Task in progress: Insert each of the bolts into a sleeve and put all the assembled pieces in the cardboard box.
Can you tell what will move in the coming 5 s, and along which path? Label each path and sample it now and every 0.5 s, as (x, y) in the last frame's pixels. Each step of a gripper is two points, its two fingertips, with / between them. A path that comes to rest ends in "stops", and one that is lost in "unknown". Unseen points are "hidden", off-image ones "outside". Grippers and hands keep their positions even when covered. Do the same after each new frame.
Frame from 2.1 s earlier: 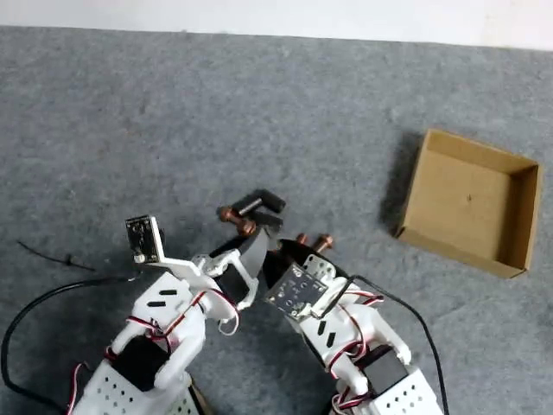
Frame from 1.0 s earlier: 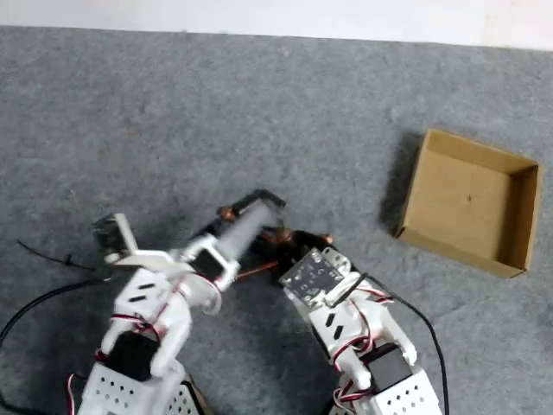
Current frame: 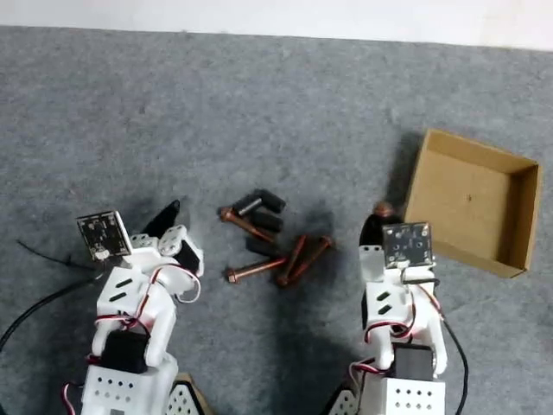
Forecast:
copper bolt: (382, 225) (419, 214) (459, 191) hidden (445, 226) stops
black sleeve: (382, 226) (419, 213) (458, 188) hidden (448, 224) stops
black sleeve: (266, 221) (266, 221) (266, 221) (266, 221) (266, 221) (266, 221) hidden hidden hidden hidden (291, 227)
left gripper: (176, 201)/(185, 203) (175, 200)/(180, 201) (175, 200)/(180, 201) (176, 200)/(181, 201) (162, 199)/(168, 200) (144, 195)/(149, 196) (134, 193)/(139, 194) stops
right gripper: (372, 217)/(393, 217) (409, 205)/(429, 208) (446, 189)/(465, 195) (437, 216)/(459, 227) (377, 194)/(416, 202) (313, 207)/(345, 203) (264, 223)/(288, 210) (257, 227)/(278, 210) (258, 228)/(276, 211) (261, 229)/(273, 214) (276, 228)/(290, 218)

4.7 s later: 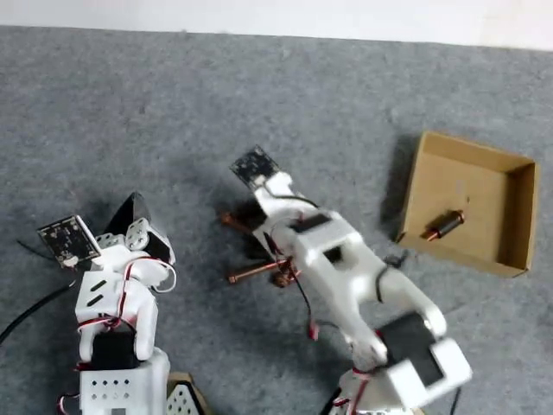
black sleeve: hidden (291, 227) (319, 235) (332, 237) (346, 238) stops
left gripper: (134, 193)/(139, 194) (134, 193)/(139, 194) (134, 193)/(139, 194) (155, 203)/(161, 205) (216, 208)/(224, 210) (219, 207)/(231, 207) (243, 235)/(284, 248) (236, 227)/(275, 240) (231, 227)/(267, 232) (227, 228)/(260, 225) (223, 228)/(253, 220)
right gripper: (263, 230)/(276, 216) (284, 227)/(300, 220) (310, 233)/(327, 227) (322, 233)/(340, 228) (335, 234)/(354, 230) stops

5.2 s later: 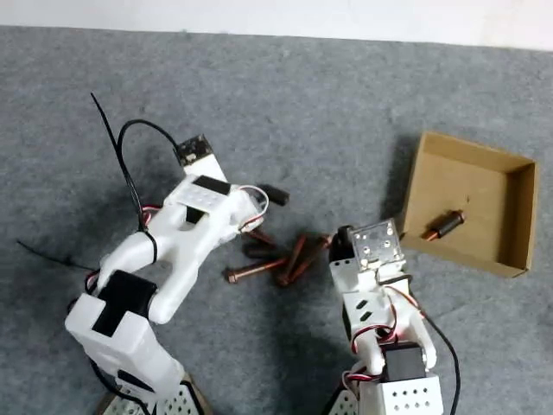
copper bolt: (245, 229) (234, 237) (220, 234) (213, 221) (207, 210) (210, 208) (214, 209) (214, 208) (221, 211) (234, 219) (243, 227)
black sleeve: (346, 238) (346, 238) (336, 239) (298, 249) (266, 255) (265, 255) (263, 257) (260, 259) (264, 256) (267, 255) (271, 255)
black sleeve: (259, 251) (247, 271) (247, 271) (247, 271) (247, 271) (247, 271) (247, 271) (247, 271) (247, 271) (247, 271) hidden
copper bolt: (256, 269) (259, 280) (259, 280) (259, 280) (259, 280) (259, 280) (259, 280) (259, 280) (259, 280) (259, 280) hidden
left gripper: (223, 228)/(251, 221) (227, 234)/(237, 231) (213, 231)/(223, 227) (207, 217)/(217, 212) (202, 205)/(212, 199) (205, 204)/(215, 198) (209, 205)/(219, 199) (208, 203)/(218, 197) (215, 205)/(225, 198) (228, 213)/(238, 208) (237, 221)/(247, 215)
right gripper: (335, 234)/(354, 230) (335, 234)/(354, 230) (325, 237)/(344, 231) (285, 247)/(301, 236) (253, 254)/(266, 240) (251, 254)/(264, 239) (249, 257)/(260, 242) (246, 259)/(257, 243) (251, 256)/(262, 241) (254, 254)/(266, 239) (257, 252)/(270, 237)

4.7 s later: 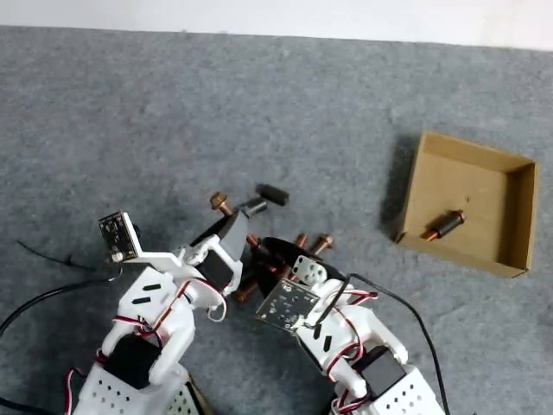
copper bolt: (237, 221) (248, 231) (258, 241) (270, 243) (282, 241) (294, 239) (377, 208) (437, 194) (459, 203) hidden (427, 207)
black sleeve: (269, 255) (272, 255) (275, 255) (281, 252) (288, 247) (296, 241) (377, 213) (437, 195) hidden hidden (433, 201)
left gripper: (231, 216)/(241, 211) (241, 224)/(252, 219) (252, 232)/(262, 226) (246, 230)/(261, 222) (231, 222)/(253, 209) (215, 214)/(244, 197) (212, 212)/(244, 195) (212, 214)/(245, 197) stops
right gripper: (255, 253)/(267, 239) (259, 252)/(271, 236) (263, 250)/(276, 234) (268, 247)/(282, 230) (273, 241)/(289, 224) (279, 236)/(296, 218) (363, 195)/(387, 193) (425, 182)/(449, 186) (449, 199)/(469, 205) (428, 189)/(461, 197) (361, 205)/(399, 203)

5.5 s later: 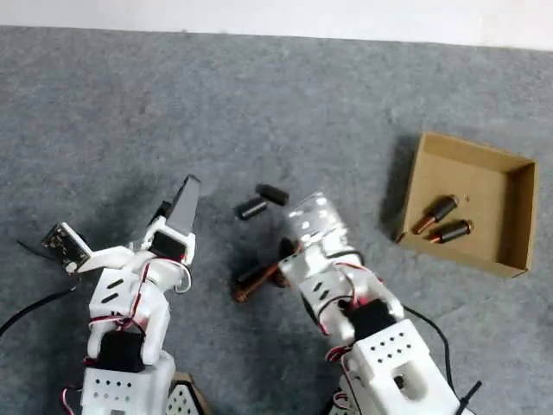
black sleeve: (273, 195) hidden hidden hidden hidden hidden hidden hidden hidden (315, 206) (333, 215)
right gripper: (284, 239)/(313, 223) (269, 223)/(293, 205) (260, 211)/(282, 192) (259, 205)/(280, 186) (262, 203)/(283, 186) (265, 204)/(282, 187) (267, 203)/(279, 187) (270, 202)/(282, 188) (278, 205)/(292, 192) (302, 212)/(320, 201) (323, 220)/(342, 213)

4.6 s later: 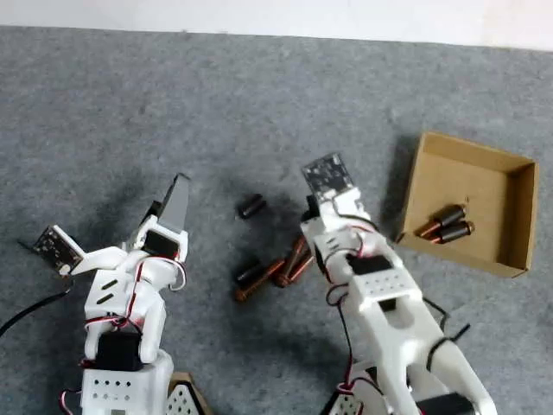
black sleeve: (315, 206) (337, 217) (356, 222) (374, 228) (398, 232) (410, 233) stops
left gripper: (158, 202)/(182, 175) (158, 202)/(182, 175) (187, 210)/(212, 193) (215, 217)/(241, 211) (254, 228)/(280, 231) (278, 238)/(302, 246) (290, 247)/(313, 259) (298, 252)/(323, 273) (298, 248)/(324, 270) (296, 252)/(319, 271) (296, 247)/(320, 267)
right gripper: (307, 213)/(325, 202) (327, 222)/(347, 215) (345, 226)/(365, 221) (363, 229)/(384, 226) (387, 231)/(408, 232) (397, 232)/(419, 235) stops

